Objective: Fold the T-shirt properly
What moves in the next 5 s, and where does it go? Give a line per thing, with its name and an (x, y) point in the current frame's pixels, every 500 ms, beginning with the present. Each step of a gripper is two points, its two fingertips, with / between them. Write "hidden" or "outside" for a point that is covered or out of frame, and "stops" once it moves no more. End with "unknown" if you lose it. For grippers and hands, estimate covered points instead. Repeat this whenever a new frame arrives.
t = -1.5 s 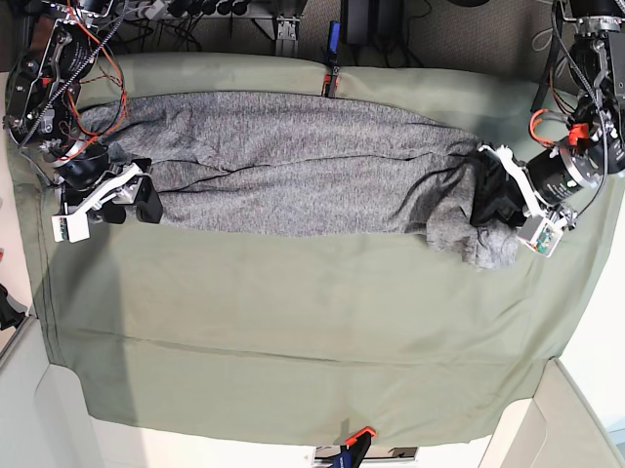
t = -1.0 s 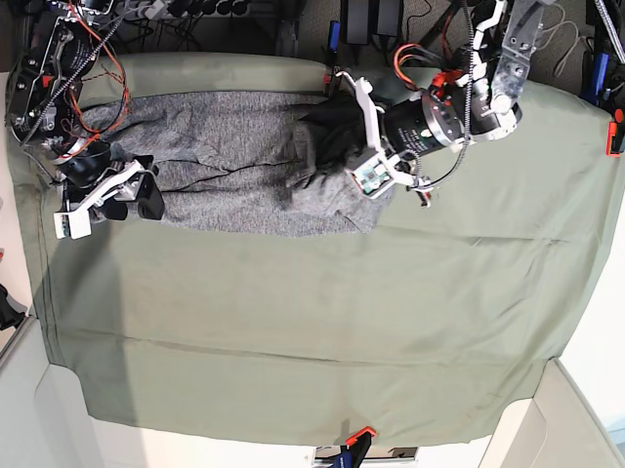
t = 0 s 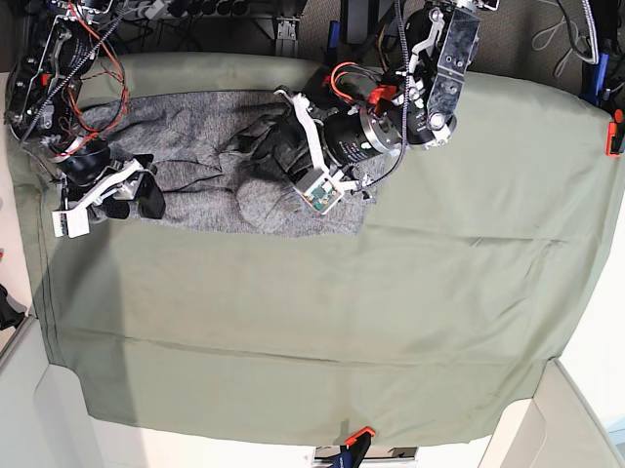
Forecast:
grey heathered T-shirt: (230, 163) (229, 161) (227, 159) (228, 159) (232, 159) (240, 159) (276, 160) (291, 158) stops
robot's left gripper: (274, 185)/(248, 157) (215, 175)/(192, 144) (260, 182)/(251, 172) (289, 181)/(280, 171) (288, 180)/(279, 170) (343, 215)/(333, 208) (395, 218)/(385, 211) (407, 214)/(398, 207) (405, 216)/(396, 208) (405, 215)/(396, 208) (404, 203)/(395, 196)
robot's right gripper: (151, 219)/(122, 218) (114, 226)/(85, 222) (78, 218)/(48, 216) (94, 183)/(68, 180) (116, 185)/(91, 183) (104, 183)/(103, 183) (179, 222)/(178, 222) (329, 176)/(324, 180) (359, 177)/(330, 202) (178, 246)/(178, 246) (275, 184)/(275, 184)

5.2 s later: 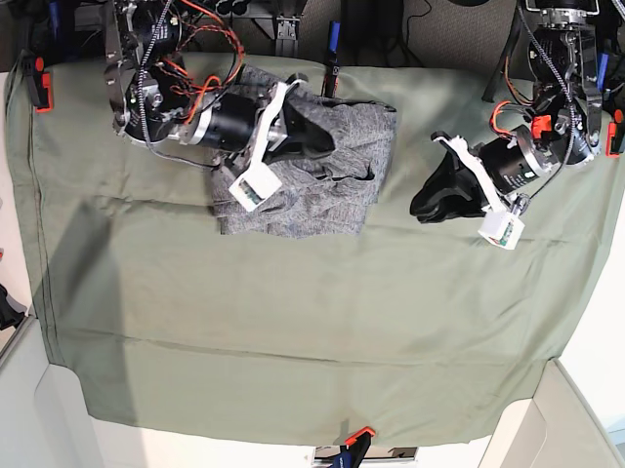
grey heathered T-shirt: (293, 158) (292, 157) (292, 155) (291, 154) (287, 160) (286, 172) (286, 183) (289, 183) (301, 178) (306, 178) (318, 188)
robot's left gripper: (417, 212)/(408, 205) (404, 165)/(398, 159) (327, 80)/(323, 74) (346, 111)/(342, 105) (355, 161)/(351, 156) (356, 216)/(352, 212) (336, 257)/(331, 253) (346, 239)/(342, 236) (393, 217)/(389, 214) (391, 172)/(387, 167) (332, 159)/(328, 155)
robot's right gripper: (321, 157)/(321, 157) (263, 227)/(263, 228) (202, 264)/(202, 264) (250, 253)/(250, 253) (252, 251)/(252, 251) (238, 253)/(238, 253) (198, 261)/(198, 261) (229, 253)/(229, 253) (235, 241)/(235, 241) (232, 248)/(232, 248) (237, 241)/(237, 241)

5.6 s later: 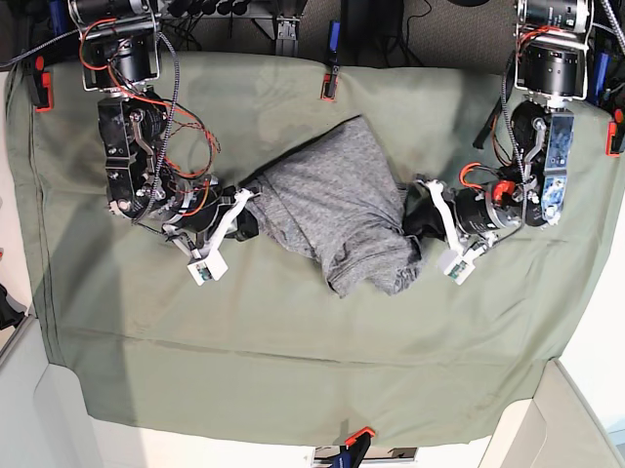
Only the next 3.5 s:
grey heathered T-shirt: (341, 206) (354, 210) (378, 196) (389, 188) (386, 190) stops
robot's left gripper: (407, 228)/(402, 225) (417, 257)/(413, 254) (439, 260)/(435, 258) (457, 277)/(453, 274) (379, 236)/(375, 233) (395, 265)/(391, 260) (481, 118)/(476, 114) outside
robot's right gripper: (249, 234)/(249, 234) (295, 211)/(295, 211) (354, 162)/(354, 162) (324, 235)/(324, 235) (305, 256)/(305, 256) (208, 265)/(208, 265) (157, 156)/(156, 156) outside

